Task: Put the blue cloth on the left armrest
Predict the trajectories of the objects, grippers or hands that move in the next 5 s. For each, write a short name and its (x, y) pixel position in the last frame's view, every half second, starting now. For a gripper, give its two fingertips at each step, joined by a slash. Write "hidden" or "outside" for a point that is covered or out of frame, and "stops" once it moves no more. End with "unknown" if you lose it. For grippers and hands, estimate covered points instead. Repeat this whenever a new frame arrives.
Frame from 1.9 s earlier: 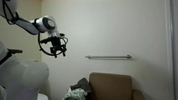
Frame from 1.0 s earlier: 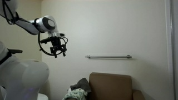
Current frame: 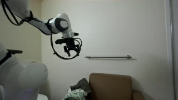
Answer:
gripper: (78, 56)/(70, 56) (87, 59)/(78, 59) (94, 69)/(86, 68) (99, 75)/(90, 74) (95, 73)/(88, 72) (97, 77)/(89, 76) (105, 87)/(96, 84) (113, 97)/(104, 93) outside outside outside

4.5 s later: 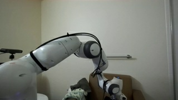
blue cloth: hidden hidden hidden hidden hidden hidden hidden (99, 98) (92, 96) (86, 96) (82, 89)
gripper: outside outside outside outside outside outside outside (98, 98)/(97, 98) (94, 93)/(93, 92) (85, 95)/(85, 95) (79, 85)/(79, 85)

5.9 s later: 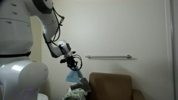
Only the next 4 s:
blue cloth: (75, 76) (75, 80) (76, 84) (76, 88) stops
gripper: (76, 70)/(75, 70) (76, 79)/(76, 79) (77, 81)/(76, 81) (80, 80)/(75, 81) (80, 77)/(74, 78) (77, 70)/(70, 72) (78, 75)/(71, 76) (86, 82)/(78, 80) (91, 86)/(82, 84)

